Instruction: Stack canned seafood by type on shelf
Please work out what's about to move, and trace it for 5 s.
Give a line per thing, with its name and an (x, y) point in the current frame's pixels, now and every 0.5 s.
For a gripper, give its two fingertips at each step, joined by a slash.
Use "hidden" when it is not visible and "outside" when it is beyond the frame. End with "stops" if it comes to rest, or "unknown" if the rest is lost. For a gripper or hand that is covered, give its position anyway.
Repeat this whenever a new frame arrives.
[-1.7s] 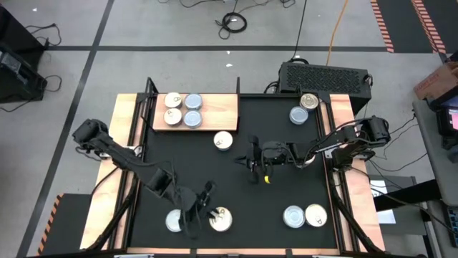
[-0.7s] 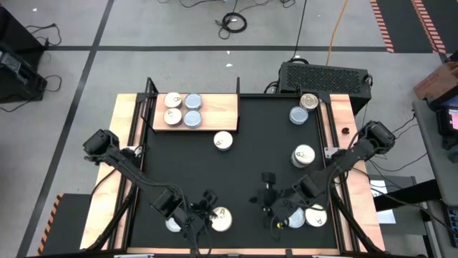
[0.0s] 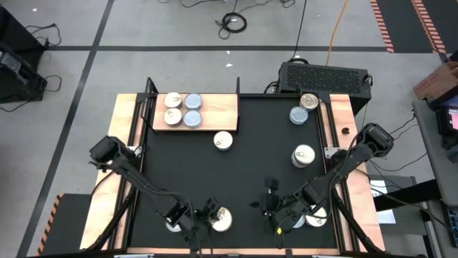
gold pull-tab can: (220, 219) (220, 219) (222, 214) (223, 200) (222, 160) (219, 122) (216, 103) (215, 98) stops
left gripper: (223, 211)/(212, 227) (221, 210)/(212, 227) (221, 205)/(213, 223) (222, 192)/(215, 209) (220, 151)/(217, 169) (218, 113)/(218, 131) (214, 94)/(218, 111) (213, 90)/(218, 107) (214, 90)/(221, 107) (216, 90)/(224, 109) (216, 103)/(220, 118)
right gripper: (250, 206)/(250, 204) (250, 206)/(250, 204) (250, 206)/(250, 204) (250, 206)/(250, 204) (247, 197)/(247, 194) (239, 172)/(239, 169) (236, 144)/(236, 142) (235, 130)/(235, 127) (234, 126)/(234, 123) (236, 127)/(236, 124) (254, 132)/(254, 129)

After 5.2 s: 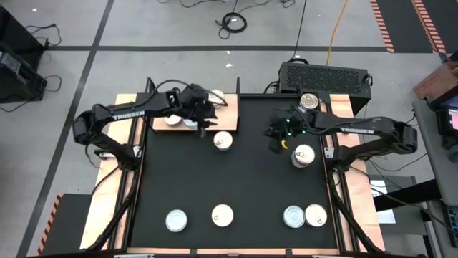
gold pull-tab can: (304, 155) (304, 155) (304, 155) (304, 155) (304, 155) (304, 155) (295, 154) (286, 154) (279, 153) stops
silver can: (301, 158) (301, 158) (301, 158) (301, 158) (301, 158) (301, 158) (293, 158) (284, 157) (278, 156) stops
left gripper: (215, 111)/(218, 124) (232, 133)/(232, 140) (235, 136)/(232, 146) (235, 136)/(232, 146) (235, 136)/(232, 146) (235, 136)/(232, 146) (242, 140)/(239, 149) (249, 144)/(247, 151) (260, 150)/(257, 157) (275, 146)/(271, 161) (280, 145)/(273, 163)
right gripper: (263, 135)/(263, 131) (284, 138)/(283, 134) (295, 149)/(293, 143) (300, 154)/(297, 148) (305, 154)/(296, 148) (310, 153)/(295, 148) (302, 153)/(288, 147) (294, 153)/(282, 145) (288, 153)/(276, 144) stops

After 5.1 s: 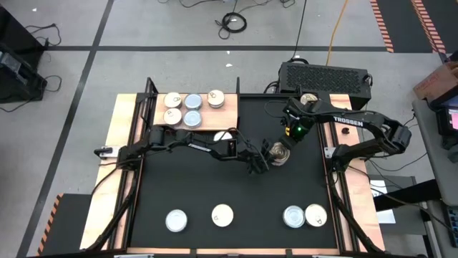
gold pull-tab can: (279, 153) (280, 153) (279, 150) (278, 145) (273, 144) (258, 139) (232, 126) (217, 117) stops
left gripper: (280, 145)/(273, 163) (279, 144)/(273, 162) (278, 141)/(273, 159) (277, 136)/(272, 154) (270, 135)/(267, 153) (256, 129)/(253, 148) (228, 117)/(229, 135) (213, 108)/(216, 126) (212, 106)/(217, 124) (212, 106)/(220, 124) (213, 112)/(220, 128)
right gripper: (288, 153)/(276, 143) (292, 150)/(280, 141) (295, 149)/(283, 140) (298, 150)/(286, 141) (299, 149)/(287, 141) (294, 144)/(287, 139) (288, 141)/(283, 138) stops

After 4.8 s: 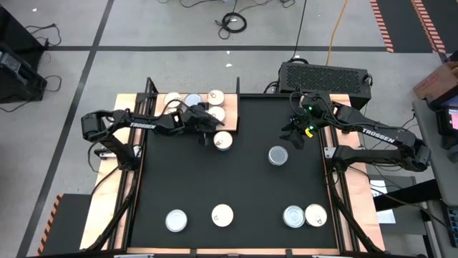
silver can: (298, 115) (298, 115) (298, 115) (298, 115) (298, 115) (298, 115) (298, 115) (298, 115) (288, 123) (279, 132) (270, 142)
left gripper: (212, 106)/(221, 125) (215, 122)/(219, 133) (219, 135)/(219, 141) (224, 138)/(223, 143) (230, 141)/(228, 146) (231, 143)/(229, 146) (223, 135)/(222, 139) stops
right gripper: (285, 140)/(280, 137) (285, 141)/(280, 138) (286, 140)/(280, 136) (291, 134)/(284, 127) (296, 128)/(287, 118) (299, 124)/(289, 113) (299, 124)/(290, 112) (299, 124)/(290, 112) (288, 131)/(280, 119) (280, 141)/(272, 127) (272, 151)/(264, 135)

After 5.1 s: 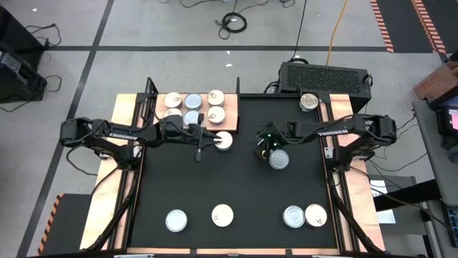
silver can: (268, 144) (267, 145) (267, 145) (265, 146) (255, 153) (252, 154) (251, 151) (247, 143) (232, 137) (213, 117) (193, 98)
left gripper: (223, 138)/(223, 143) (236, 140)/(235, 145) (253, 142)/(250, 146) (255, 145)/(250, 155) (254, 145)/(247, 161) (252, 145)/(245, 163) (250, 142)/(245, 160) (245, 135)/(240, 152) (229, 127)/(226, 145) (211, 108)/(212, 126) (192, 90)/(198, 107)
right gripper: (270, 153)/(263, 137) (273, 151)/(268, 137) (274, 150)/(270, 138) (269, 153)/(265, 139) (263, 156)/(262, 146) (262, 157)/(260, 147) (262, 155)/(261, 146) (267, 154)/(266, 145) (271, 156)/(271, 147) stops

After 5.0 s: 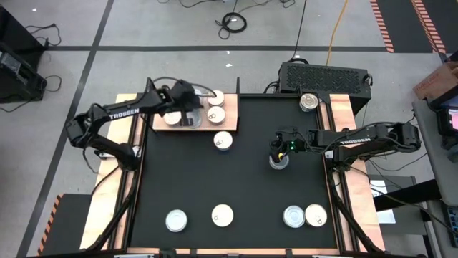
silver can: (279, 160) (279, 160) (279, 160) (279, 160) (279, 160) (279, 160) (273, 163) (263, 166) (261, 168) stops
left gripper: (192, 90)/(198, 107) (190, 90)/(196, 106) (190, 90)/(197, 107) (193, 91)/(201, 107) (208, 105)/(212, 118) (235, 136)/(232, 147) (258, 158)/(254, 164) (263, 158)/(255, 176) (256, 158)/(248, 173) (239, 157)/(234, 165) (213, 180)/(210, 184)
right gripper: (271, 157)/(271, 148) (271, 157)/(271, 148) (271, 157)/(271, 148) (271, 157)/(271, 148) (273, 158)/(272, 149) (279, 160)/(275, 152) (276, 168)/(272, 156) (269, 171)/(266, 159) (270, 170)/(267, 160) (274, 168)/(272, 160) (277, 168)/(275, 161)

